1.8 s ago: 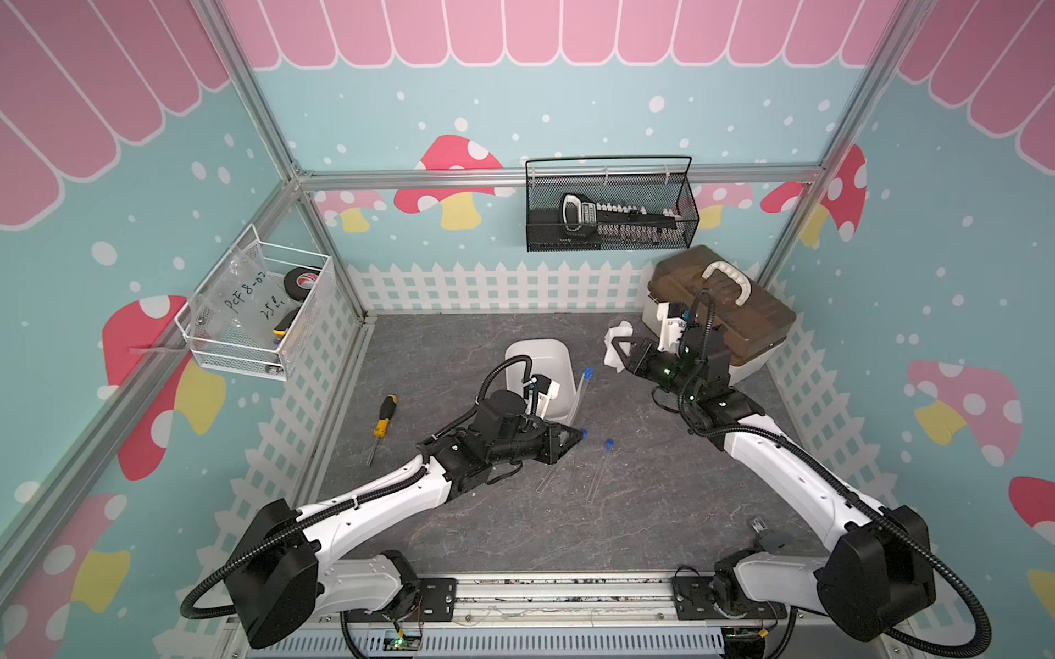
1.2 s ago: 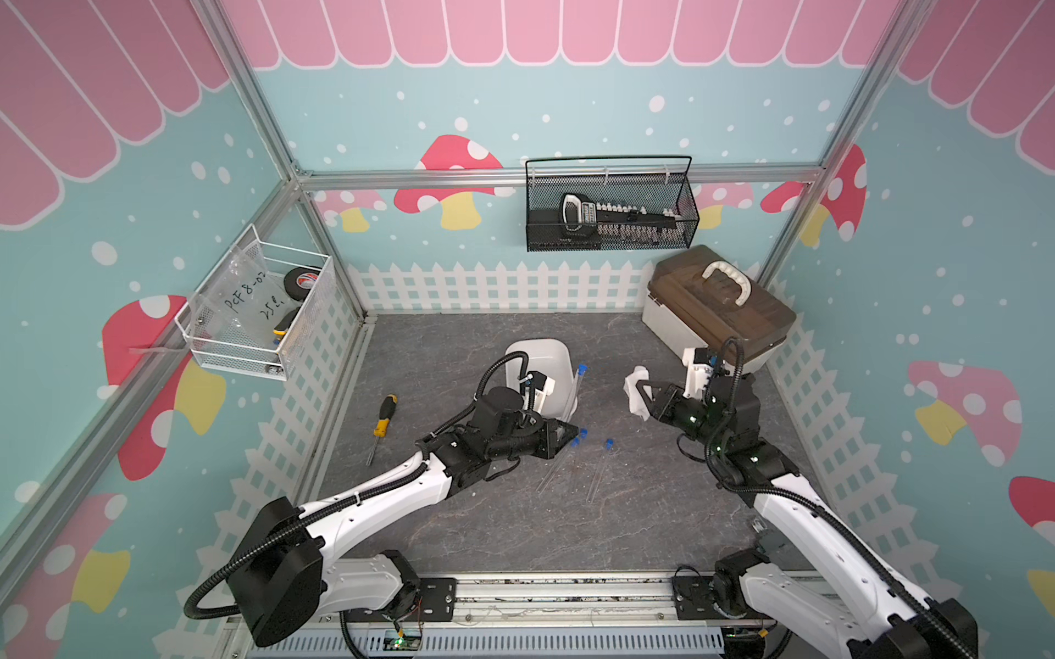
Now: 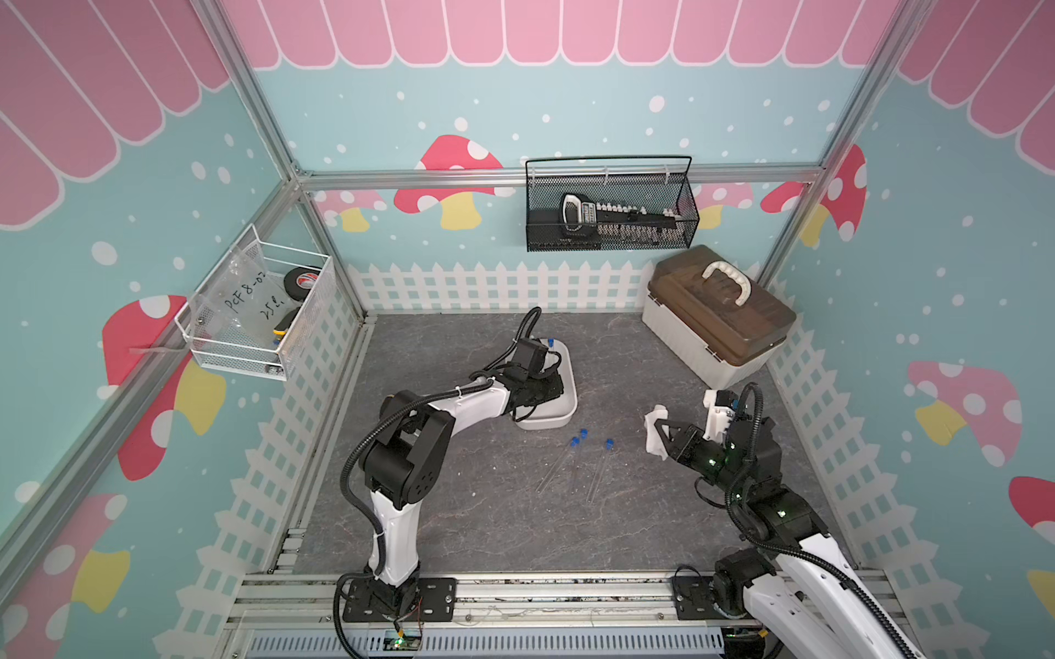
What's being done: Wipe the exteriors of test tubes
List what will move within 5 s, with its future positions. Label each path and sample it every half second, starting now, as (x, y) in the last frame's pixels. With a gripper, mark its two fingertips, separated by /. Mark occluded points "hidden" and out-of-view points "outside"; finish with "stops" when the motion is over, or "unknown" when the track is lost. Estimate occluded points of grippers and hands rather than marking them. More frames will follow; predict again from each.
blue-capped test tube: (547, 369) (550, 377) (555, 385) stops
white wiping cloth: (656, 432) (657, 433) (658, 435) (658, 435) (656, 446) (653, 465) stops
robot's left gripper: (558, 387)/(562, 385) (555, 390)/(559, 388) (551, 394)/(557, 393) (544, 393)/(556, 390) (545, 365)/(559, 364) (548, 423)/(565, 427) (574, 477)/(591, 486) (594, 483)/(610, 494) (590, 486)/(604, 495) (589, 489)/(598, 496) (589, 489)/(594, 493)
robot's right gripper: (656, 421)/(661, 424) (658, 422)/(663, 425) (659, 425)/(664, 428) (659, 425)/(664, 428) (657, 432)/(662, 435) (654, 463)/(661, 466) (661, 451)/(672, 457) (667, 441)/(677, 446) (675, 447)/(686, 453) stops

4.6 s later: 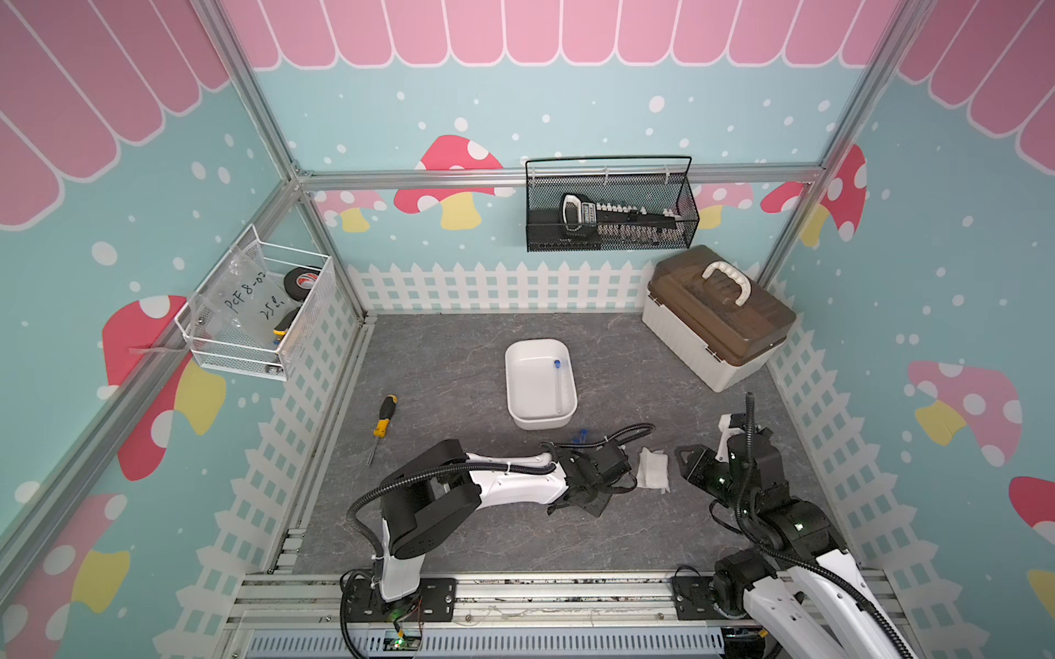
robot's left gripper: (588, 489)/(597, 495) (589, 490)/(594, 493) (596, 466)/(600, 468) (593, 459)/(596, 461) (602, 459)/(605, 460) (608, 460)/(611, 462) (606, 460)/(614, 464) (615, 469)/(622, 473) (619, 464)/(622, 466) (617, 463)/(619, 465) (605, 460)/(608, 462)
robot's right gripper: (677, 449)/(687, 456) (677, 451)/(688, 457) (663, 446)/(673, 450) (630, 429)/(638, 430) (616, 426)/(622, 425) (615, 420)/(621, 419) (617, 413)/(619, 413) (620, 404)/(622, 404) (618, 410)/(620, 410) (612, 410)/(621, 411) (639, 417)/(655, 422)

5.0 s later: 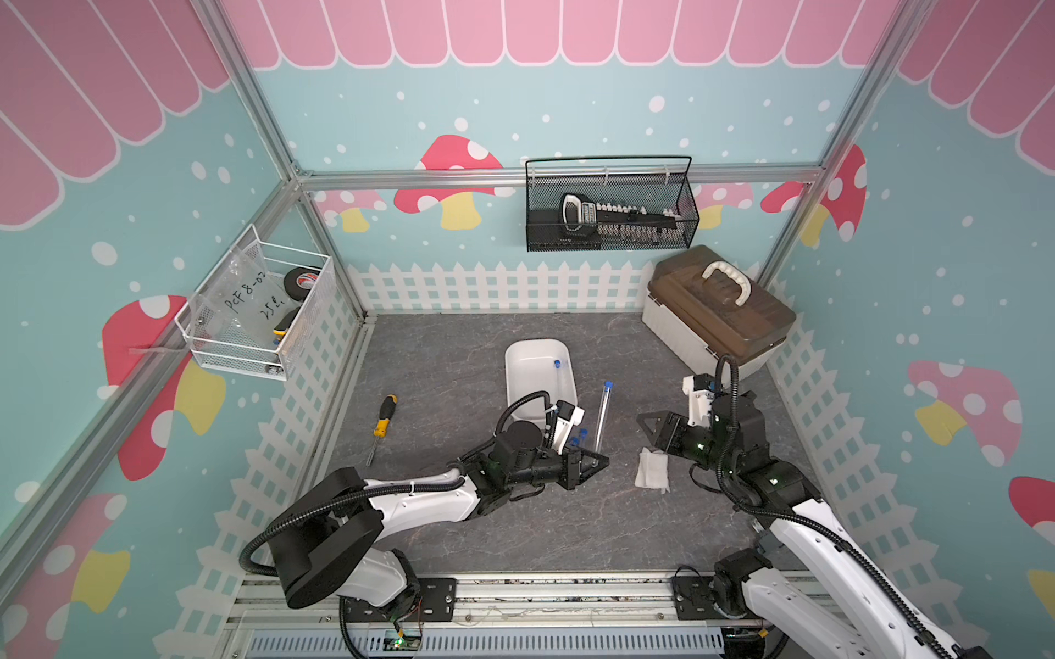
blue-capped test tube: (602, 417) (587, 414) (587, 414) (588, 414) (593, 415) (599, 417) (600, 415) (599, 411) (599, 410) (601, 403) (596, 396)
white wiping cloth: (653, 470) (653, 470) (653, 471) (651, 421) (633, 374) (609, 368) (601, 396) (595, 414) (597, 420) (598, 411) (592, 405)
robot's right gripper: (639, 417)/(655, 423) (663, 458)/(680, 464) (664, 479)/(667, 480) (661, 438)/(662, 438) (647, 361)/(648, 361) (591, 348)/(592, 348) (615, 413)/(616, 413) (618, 433)/(622, 434) (608, 414)/(622, 417) (592, 417)/(598, 418) (587, 410)/(592, 411)

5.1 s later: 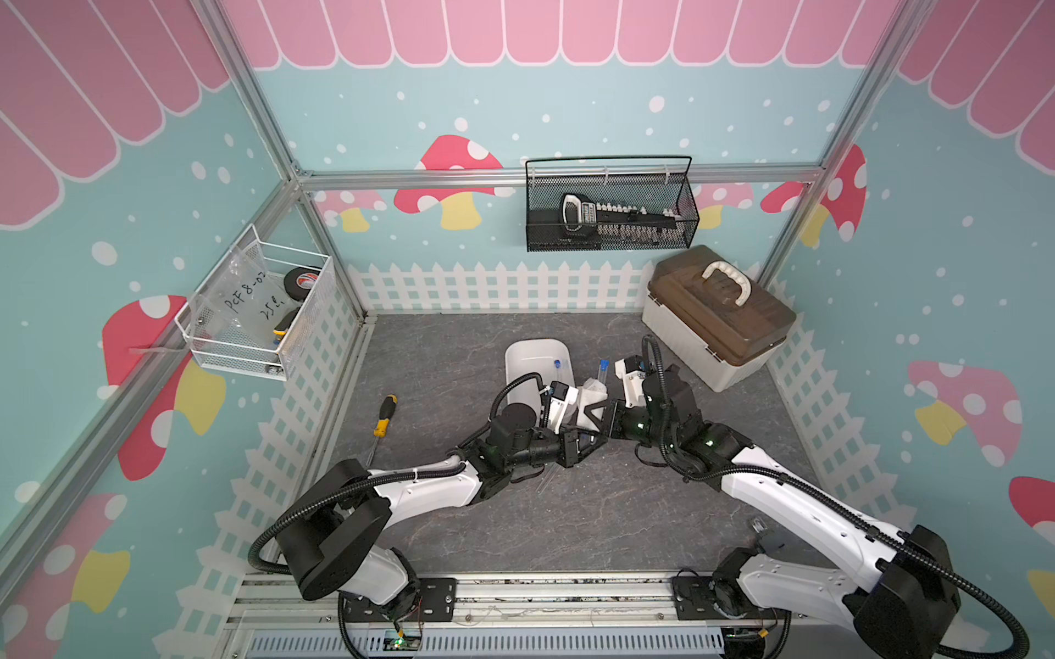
white wiping cloth: (592, 404) (588, 395) (588, 392) (593, 376) (594, 383) (595, 397) (593, 387) (591, 385) (594, 404) (595, 388) (593, 391)
robot's right gripper: (587, 408)/(591, 408) (584, 398)/(588, 398) (584, 395)/(588, 395) (586, 381)/(591, 381) (587, 380)/(592, 381) (584, 408)/(590, 409) (588, 380)/(593, 381) (582, 393)/(587, 394) (582, 409)/(588, 410) (585, 379)/(591, 380) (581, 416)/(586, 417)

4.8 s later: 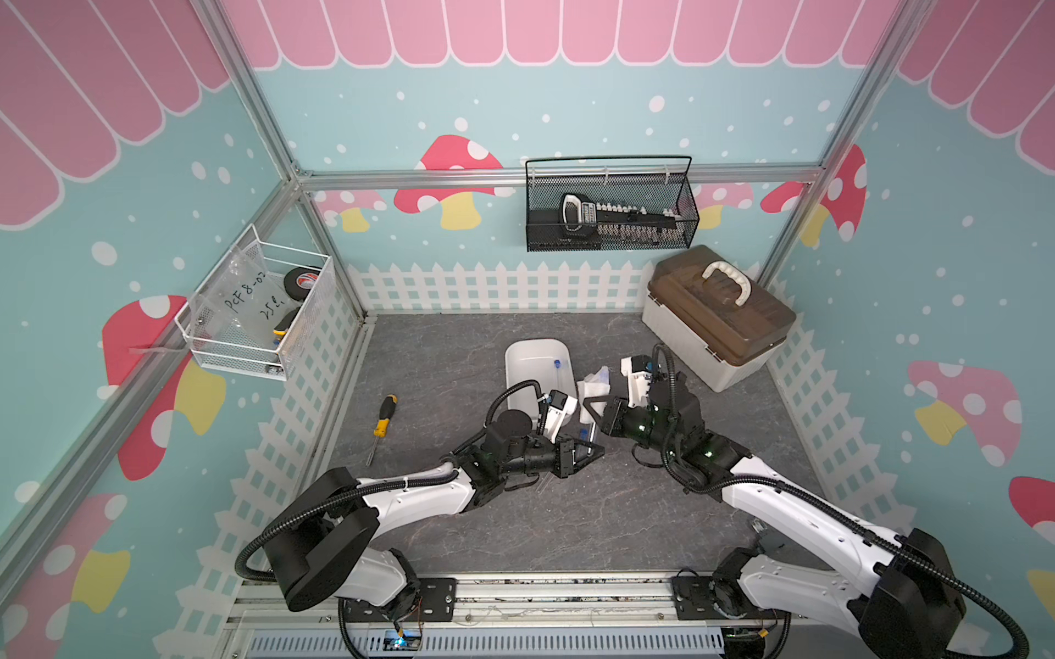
white wiping cloth: (593, 395) (593, 385) (593, 383) (592, 398) (593, 396) (597, 378) (592, 407) (596, 384) (603, 370) (615, 367) (626, 364)
robot's right gripper: (585, 401)/(590, 402) (581, 413)/(587, 414) (585, 376)/(591, 378) (582, 419)/(587, 420) (584, 402)/(590, 403) (586, 377)/(591, 378) (583, 413)/(588, 414) (585, 398)/(590, 399) (595, 366)/(600, 368) (617, 326)/(622, 328) (627, 363)/(632, 365)

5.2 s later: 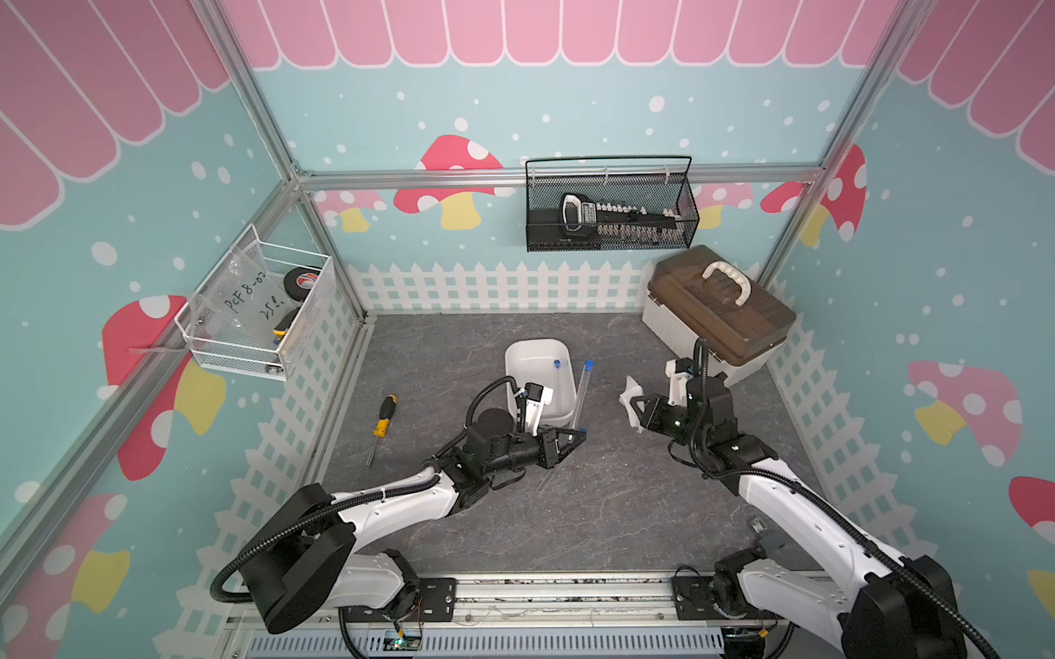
blue-capped test tube: (582, 394) (544, 376) (542, 361) (544, 367) (544, 371) (546, 376) (547, 382) stops
white wiping cloth: (633, 402) (648, 422) (649, 427) (651, 428) (653, 432) (654, 432) (656, 433) (656, 435) (655, 437) (653, 450) (651, 465)
robot's left gripper: (582, 435)/(584, 436) (549, 413)/(552, 413) (547, 392)/(550, 391) (551, 391)/(554, 391) (551, 393)/(554, 392) (552, 392)/(555, 391) (550, 395)/(555, 394) (547, 396)/(556, 393) (547, 397)/(555, 393) (548, 387)/(557, 384) (544, 362)/(555, 361)
robot's right gripper: (632, 400)/(637, 402) (648, 419)/(653, 422) (650, 424)/(656, 426) (653, 425)/(658, 428) (654, 429)/(659, 431) (655, 429)/(660, 431) (657, 431)/(662, 434) (658, 432)/(663, 435) (658, 433)/(663, 435) (654, 445)/(659, 448) (648, 468)/(655, 471)

